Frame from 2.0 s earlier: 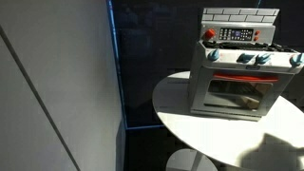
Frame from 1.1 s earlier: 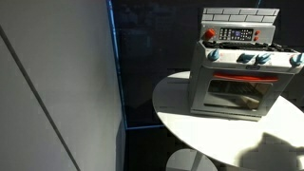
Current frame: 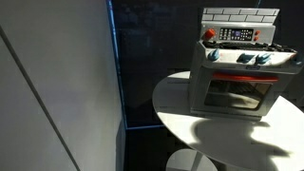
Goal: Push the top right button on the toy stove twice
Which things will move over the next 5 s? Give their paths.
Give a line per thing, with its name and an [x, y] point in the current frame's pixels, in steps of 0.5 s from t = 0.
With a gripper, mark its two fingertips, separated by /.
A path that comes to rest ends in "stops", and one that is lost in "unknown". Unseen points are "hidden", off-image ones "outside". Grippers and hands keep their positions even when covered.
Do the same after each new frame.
black robot gripper: outside outside outside outside [293, 35]/[302, 36] [284, 35]/[302, 35] [276, 34]/[299, 34] [269, 33]/[293, 33] [265, 34]/[289, 33] [264, 34]/[287, 33] [262, 34]/[285, 34]

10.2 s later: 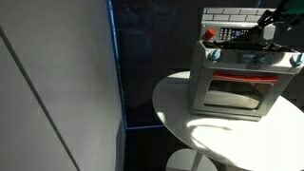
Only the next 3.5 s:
black robot gripper: [258, 32]/[280, 32] [258, 32]/[280, 32] [258, 32]/[280, 32] [259, 31]/[281, 31] [265, 28]/[288, 29] [278, 26]/[299, 27] outside outside

